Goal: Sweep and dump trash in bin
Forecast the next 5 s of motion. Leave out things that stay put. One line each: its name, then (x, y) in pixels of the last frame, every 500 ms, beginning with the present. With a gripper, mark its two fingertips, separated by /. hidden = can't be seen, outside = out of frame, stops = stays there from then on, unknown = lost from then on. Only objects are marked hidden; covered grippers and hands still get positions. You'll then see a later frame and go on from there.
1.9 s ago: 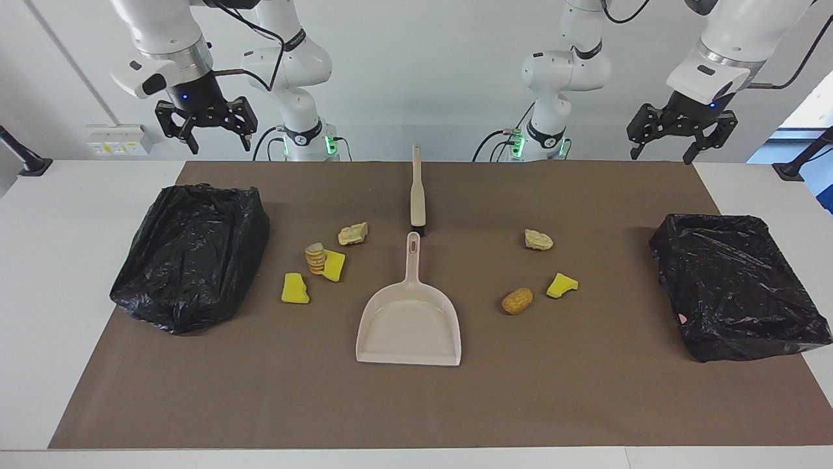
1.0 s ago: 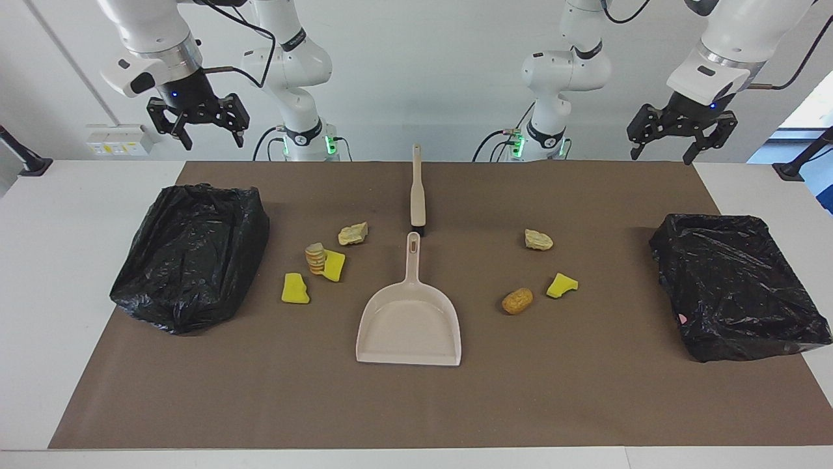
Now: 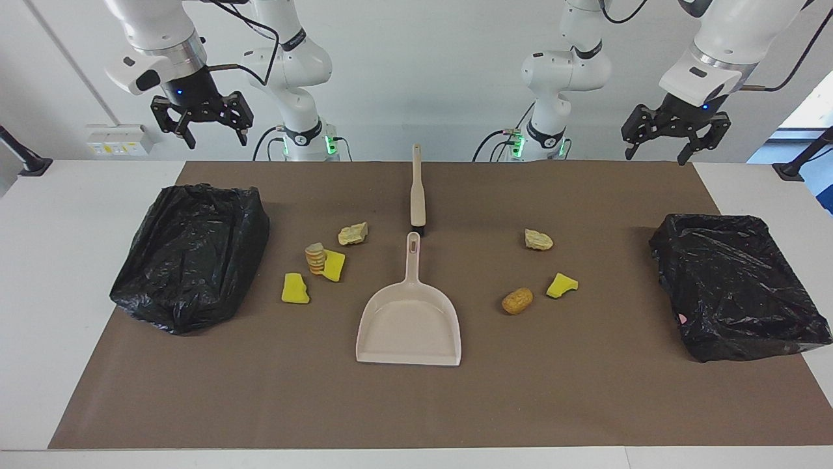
beige hand brush: (418, 194) (418, 194) (418, 194) (418, 194) (418, 194) (418, 194) (418, 194) (418, 194) (415, 193) (418, 193) (447, 206)
robot's left gripper: (623, 157)/(672, 162) (575, 155)/(620, 161) (506, 163)/(545, 170) (463, 164)/(499, 169) (428, 166)/(461, 170) (405, 166)/(436, 170) (403, 165)/(432, 169) (405, 168)/(430, 171) (414, 170)/(422, 172) (419, 169)/(427, 170) (458, 180)/(467, 181)
robot's right gripper: (195, 146)/(243, 143) (195, 146)/(243, 143) (195, 146)/(243, 143) (195, 146)/(243, 143) (195, 146)/(243, 143) (195, 146)/(243, 143) (194, 145)/(242, 143) (202, 151)/(249, 148) (269, 182)/(312, 180) (335, 231)/(374, 232) (376, 252)/(413, 253)

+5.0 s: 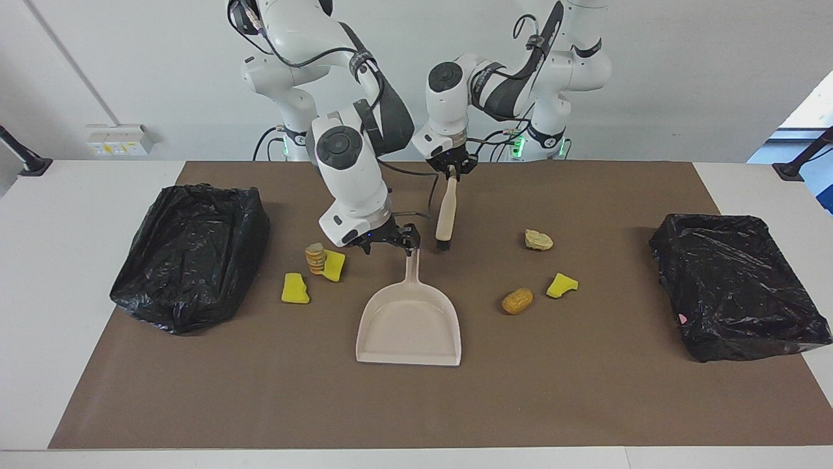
beige dustpan: (409, 317) (409, 317) (409, 317) (408, 317) (414, 308) (416, 274) (419, 254) (430, 247) (442, 246) stops
beige hand brush: (448, 206) (480, 211) (548, 242) (577, 269) (548, 302) (530, 306) (529, 300) (535, 285) (551, 272) (583, 270) (597, 267)
brown toy potato: (517, 301) (517, 301) (517, 301) (517, 301) (517, 301) (517, 301) (519, 294) (520, 280) (521, 271) stops
robot's left gripper: (459, 181)/(467, 181) (503, 182)/(513, 182) (546, 208)/(556, 209) (586, 234)/(597, 237) (568, 267)/(578, 272) (557, 286)/(564, 293) (562, 288)/(566, 296) (567, 275)/(570, 284) (584, 250)/(589, 259) (601, 238)/(611, 243) (600, 231)/(611, 232)
robot's right gripper: (376, 252)/(413, 253) (391, 252)/(427, 253) (393, 254)/(427, 255) (403, 255)/(418, 255) (394, 246)/(407, 244) (364, 221)/(375, 215) (347, 227)/(353, 217) (369, 224)/(374, 214) (389, 221)/(394, 212) stops

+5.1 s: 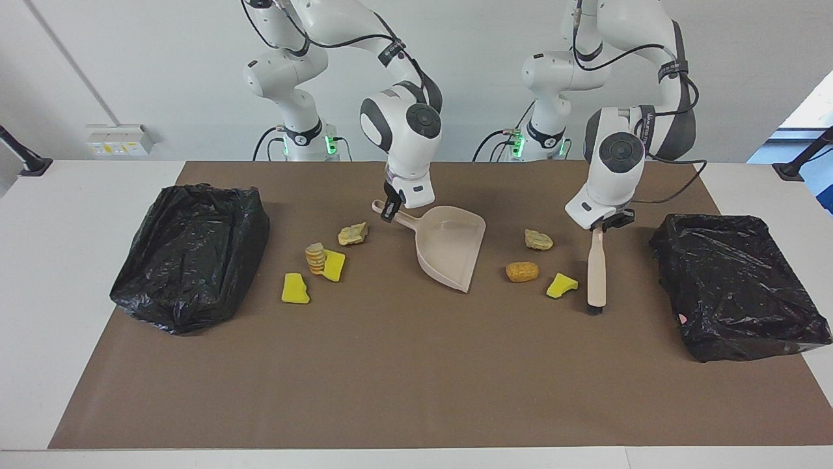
beige hand brush: (596, 266) (588, 253) (564, 241) (534, 241) (501, 237) (476, 231) (474, 228) (492, 237) (531, 265) (541, 289) (536, 286)
brown toy potato: (522, 271) (522, 271) (521, 271) (504, 271) (482, 271) (461, 271) (451, 271) stops
yellow sponge piece: (562, 285) (562, 285) (561, 286) (532, 295) (513, 299) stops
pale bread piece: (538, 240) (538, 240) (536, 240) (508, 237) (473, 229) (459, 227) (458, 228) (461, 228) stops
robot's left gripper: (594, 230)/(605, 231) (573, 215)/(583, 214) (547, 211)/(555, 209) (519, 214)/(528, 213) (491, 207)/(499, 207) (470, 199)/(479, 200) (469, 192)/(478, 194) (490, 201)/(499, 204) (531, 227)/(541, 230) (543, 252)/(553, 255) (532, 243)/(542, 246)

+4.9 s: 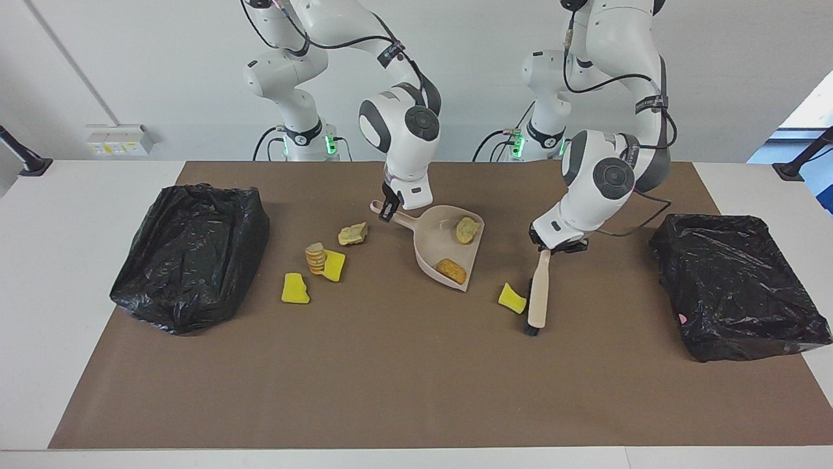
beige dustpan: (444, 244) (444, 244) (444, 244) (444, 244) (442, 244) (437, 248) (432, 250) (412, 245) (319, 224) (185, 206) (149, 211)
beige hand brush: (539, 288) (515, 271) (489, 245) (478, 233) (482, 229) (498, 219) (505, 214) (499, 209) (462, 177) (446, 163) (446, 164)
brown toy potato: (450, 271) (450, 271) (448, 267) (433, 234) (432, 235) (427, 237) (423, 239) (403, 235) (310, 211) (177, 194) (141, 198)
yellow sponge piece: (512, 298) (490, 283) (466, 271) (449, 233) (448, 234) (443, 237) (439, 238) (420, 233) (329, 209) (197, 194) (162, 199)
pale bread piece: (466, 229) (466, 229) (466, 229) (466, 229) (465, 230) (462, 234) (458, 237) (440, 232) (354, 206) (223, 192) (189, 197)
robot's left gripper: (535, 245)/(544, 249) (509, 222)/(518, 226) (495, 209)/(504, 213) (488, 198)/(497, 202) (496, 187)/(505, 190) (500, 177)/(509, 178) (488, 172)/(497, 172) (468, 159)/(477, 159) (445, 139)/(453, 139) (435, 141)/(443, 141) (435, 142)/(442, 141)
robot's right gripper: (385, 221)/(390, 212) (385, 221)/(390, 212) (385, 221)/(390, 212) (385, 221)/(390, 212) (385, 221)/(390, 212) (375, 224)/(380, 215) (345, 217)/(351, 207) (292, 205)/(300, 195) (199, 190)/(207, 179) (109, 175)/(118, 164) (65, 176)/(75, 165)

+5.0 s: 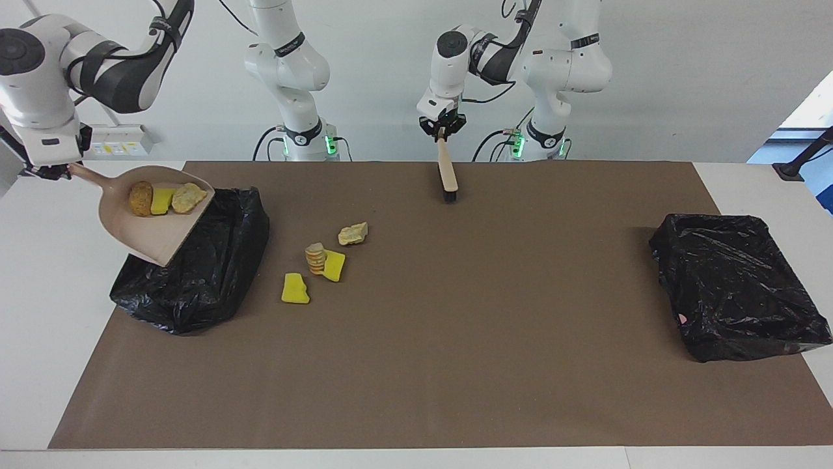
beige dustpan: (148, 211) (140, 220) (131, 224) (131, 210) (159, 208) (227, 232) (284, 251) (344, 274) (398, 290) (468, 302) (470, 307)
brown toy potato: (141, 198) (163, 218) (195, 234) (201, 238) (199, 238) hidden (199, 238) stops
yellow sponge piece: (161, 199) (184, 216) (193, 221) (191, 223) (189, 224) hidden (187, 224) stops
pale bread piece: (189, 197) (209, 221) (216, 225) (217, 225) (217, 225) hidden (217, 225) stops
robot's left gripper: (435, 142)/(442, 141) (436, 144)/(444, 144) (438, 152)/(451, 153) (437, 159)/(467, 161) (468, 179)/(502, 182) (520, 191)/(560, 194) (581, 179)/(624, 182) (615, 162)/(663, 165) (637, 156)/(686, 159) (652, 153)/(703, 156) (659, 152)/(709, 155)
robot's right gripper: (65, 176)/(75, 166) (53, 182)/(62, 171) (44, 188)/(53, 177) (24, 164)/(35, 154) (76, 146)/(92, 138) (181, 165)/(197, 161) (266, 182)/(281, 181) (339, 205)/(353, 205) (400, 225)/(413, 224) (453, 240)/(466, 239) (457, 248)/(469, 247)

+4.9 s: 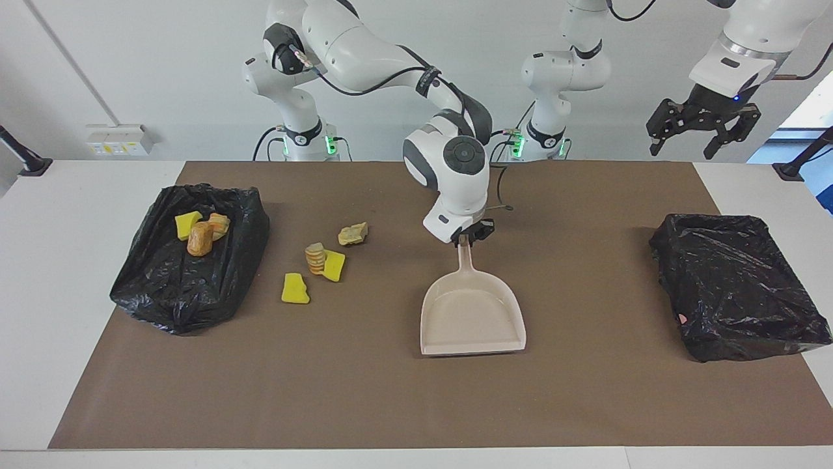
robot's left gripper: (657, 152)/(708, 155) (660, 152)/(710, 155) (660, 152)/(710, 154) (668, 152)/(717, 153) (657, 155)/(707, 157) (607, 205)/(655, 207) (545, 243)/(589, 244) (490, 253)/(530, 255) (464, 258)/(501, 260) (455, 265)/(491, 266) (450, 264)/(485, 266)
robot's right gripper: (457, 245)/(469, 244) (455, 248)/(468, 247) (442, 233)/(476, 231) (421, 189)/(459, 187) (414, 151)/(449, 149) (418, 137)/(450, 136) (428, 139)/(457, 140) (431, 147)/(459, 149) (441, 151)/(449, 151) (440, 150)/(448, 151) (433, 142)/(442, 143)

